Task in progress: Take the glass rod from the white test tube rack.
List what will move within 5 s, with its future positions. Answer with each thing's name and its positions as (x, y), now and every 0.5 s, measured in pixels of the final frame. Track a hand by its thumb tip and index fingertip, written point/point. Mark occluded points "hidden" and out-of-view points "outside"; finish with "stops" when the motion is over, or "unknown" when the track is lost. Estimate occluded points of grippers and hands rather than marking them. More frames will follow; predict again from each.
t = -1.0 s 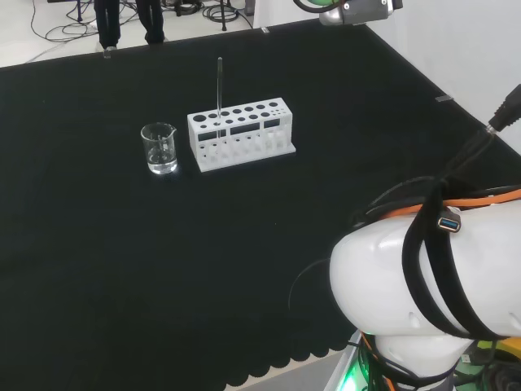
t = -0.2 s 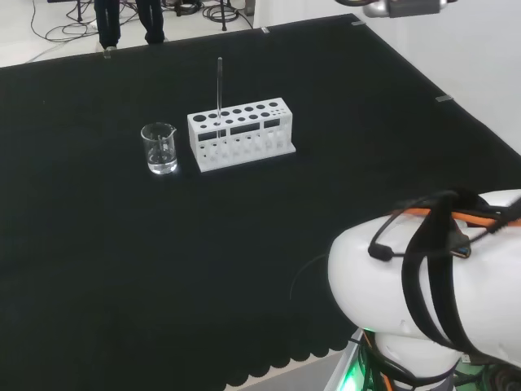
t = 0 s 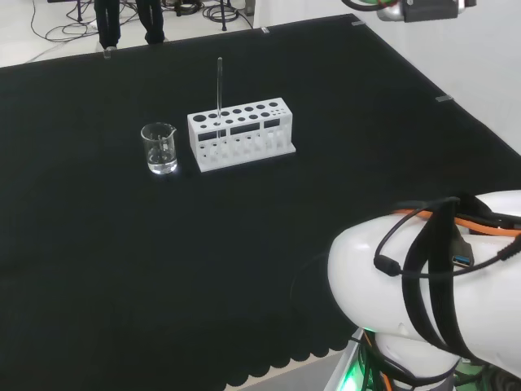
white robot hand: outside (317, 4)/(324, 0) (298, 1)/(305, 0) (267, 1)/(273, 0) (230, 7)/(237, 0) (212, 17)/(218, 0) (206, 29)/(212, 1) (195, 40)/(204, 11) (200, 51)/(210, 27) (205, 59)/(215, 38) (209, 71)/(215, 48)

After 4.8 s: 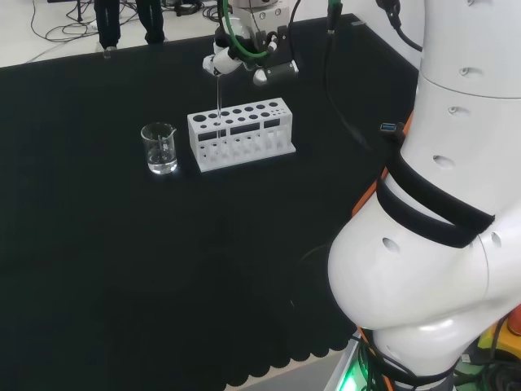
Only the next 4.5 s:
clear glass rod: (219, 107) (219, 107) (219, 107) (218, 107) (218, 107) (217, 106) (216, 101) (214, 97) (212, 79) (215, 68)
white robot hand: (208, 65)/(217, 43) (211, 80)/(212, 55) (212, 80)/(212, 57) (215, 80)/(213, 59) (213, 80)/(211, 63) (211, 79)/(208, 65) (209, 73)/(205, 60) (207, 67)/(203, 55) (203, 52)/(199, 39) (208, 38)/(204, 24)

